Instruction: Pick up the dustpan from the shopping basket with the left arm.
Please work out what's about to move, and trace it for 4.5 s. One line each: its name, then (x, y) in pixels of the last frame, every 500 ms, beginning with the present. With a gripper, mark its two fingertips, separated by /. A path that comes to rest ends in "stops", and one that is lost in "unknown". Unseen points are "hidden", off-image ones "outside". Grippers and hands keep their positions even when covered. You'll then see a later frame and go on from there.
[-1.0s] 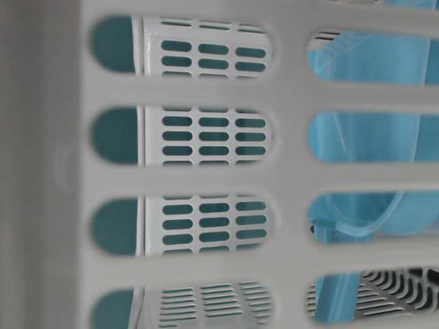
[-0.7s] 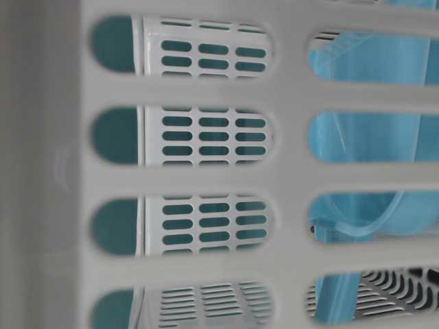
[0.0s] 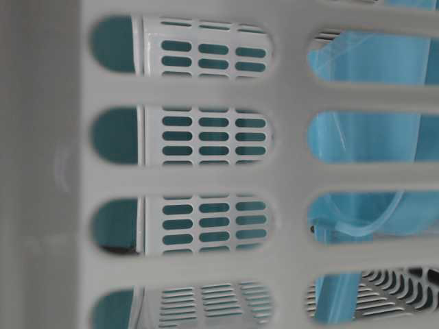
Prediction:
blue plastic dustpan: (376, 136) (376, 136) (351, 136) (300, 138) hidden hidden hidden hidden hidden (62, 120)
black robot gripper: (135, 248)/(139, 264) (248, 234)/(279, 263) (293, 239)/(332, 272) (275, 231)/(281, 259) outside outside outside outside outside (97, 223)/(100, 234)

